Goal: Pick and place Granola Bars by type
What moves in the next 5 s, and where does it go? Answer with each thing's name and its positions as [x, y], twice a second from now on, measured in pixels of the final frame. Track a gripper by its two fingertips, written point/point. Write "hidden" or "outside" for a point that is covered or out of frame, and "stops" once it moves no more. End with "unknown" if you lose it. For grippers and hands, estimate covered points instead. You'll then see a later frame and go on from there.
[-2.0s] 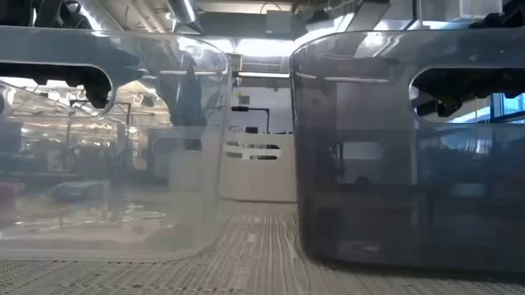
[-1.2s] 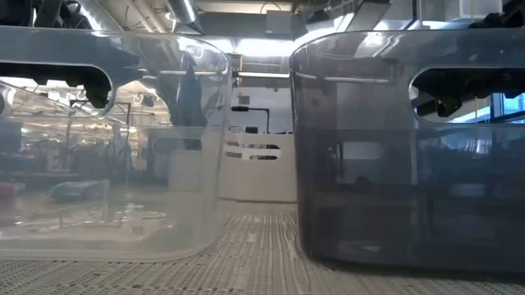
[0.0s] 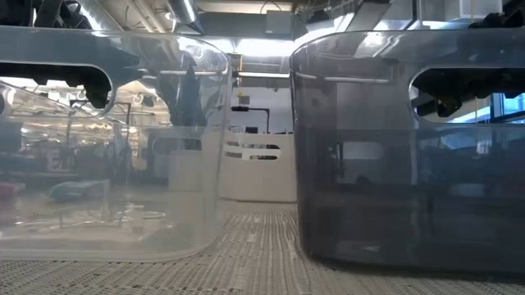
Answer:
robot's left gripper: [144, 74]/[140, 62] [144, 74]/[140, 62] [144, 74]/[140, 62] [144, 75]/[141, 64] [145, 78]/[141, 61] [146, 67]/[139, 38] [152, 56]/[152, 38] [166, 25]/[168, 13] [133, 38]/[142, 23] [20, 62]/[49, 66] [28, 132]/[76, 134]
robot's right gripper: [425, 67]/[411, 83] [425, 66]/[411, 83] [416, 69]/[407, 84] [416, 68]/[407, 85] [413, 70]/[405, 85] [410, 72]/[404, 86] stops

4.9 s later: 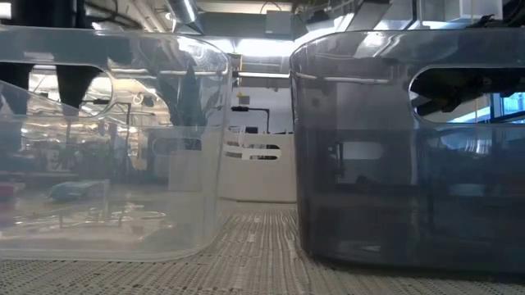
blue granola bar: [76, 191] [76, 191] [76, 191] [71, 189] [70, 187] [92, 165] [103, 130] [161, 29] [198, 58] [231, 107] [262, 154]
robot's left gripper: [25, 120]/[72, 124] [60, 180]/[107, 174] [49, 198]/[95, 197] [56, 196]/[86, 196] [58, 195]/[84, 195] [95, 164]/[116, 160] [107, 148]/[123, 144] [193, 55]/[200, 42] outside [270, 89]/[278, 82] [265, 155]/[273, 151]

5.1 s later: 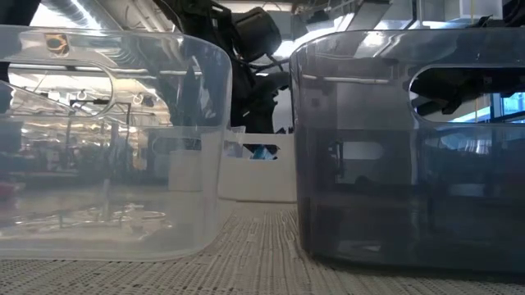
robot's left gripper: [265, 156]/[273, 152] [261, 155]/[275, 147] [268, 78]/[278, 65] [260, 55]/[267, 42] [250, 67]/[255, 56] stops
robot's right gripper: [408, 73]/[404, 86] [410, 60]/[404, 75] [417, 27]/[412, 46] [465, 82]/[474, 92] outside outside outside outside outside outside outside

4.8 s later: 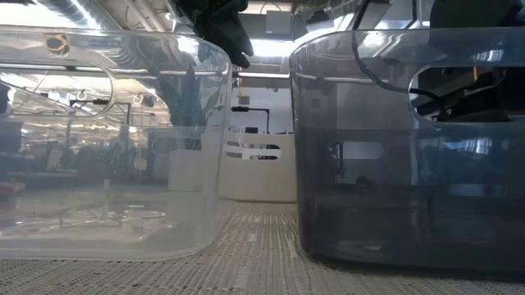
orange and white granola bar: hidden hidden hidden hidden hidden hidden [404, 71] [412, 126] [417, 166] [418, 186] [418, 206]
robot's left gripper: [248, 65]/[252, 54] [248, 65]/[252, 54] [243, 69]/[247, 59] [223, 77]/[226, 65] [219, 75]/[222, 62] [190, 18]/outside outside [75, 16]/outside [65, 56]/[65, 23] stops
robot's right gripper: outside outside outside [469, 69]/[479, 89] outside outside [333, 79]/[343, 97] [344, 161]/[355, 170] [343, 163]/[354, 172] [343, 163]/[353, 172] [339, 160]/[355, 174]

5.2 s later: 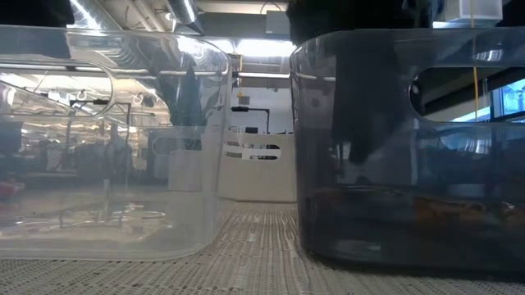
robot's left gripper: [67, 58]/[66, 22] [69, 65]/[60, 10] outside outside outside outside outside outside outside outside outside
robot's right gripper: [341, 142]/[357, 163] outside/[427, 4] outside outside outside stops

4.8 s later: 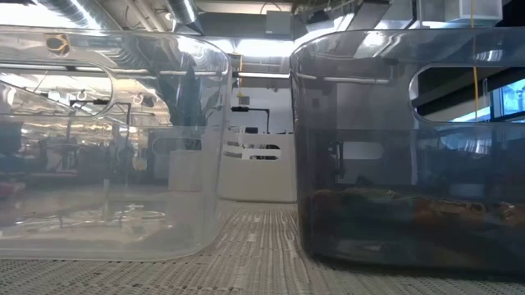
red and light blue granola bar: hidden hidden hidden hidden hidden hidden hidden hidden [128, 150] [129, 164] [132, 194]
robot's left gripper: outside outside outside outside outside outside outside [164, 107]/[175, 95] [154, 160]/[166, 153] [149, 162]/[164, 152] [186, 49]/[198, 19]
robot's right gripper: outside outside outside outside outside outside outside outside outside outside outside/[457, 12]

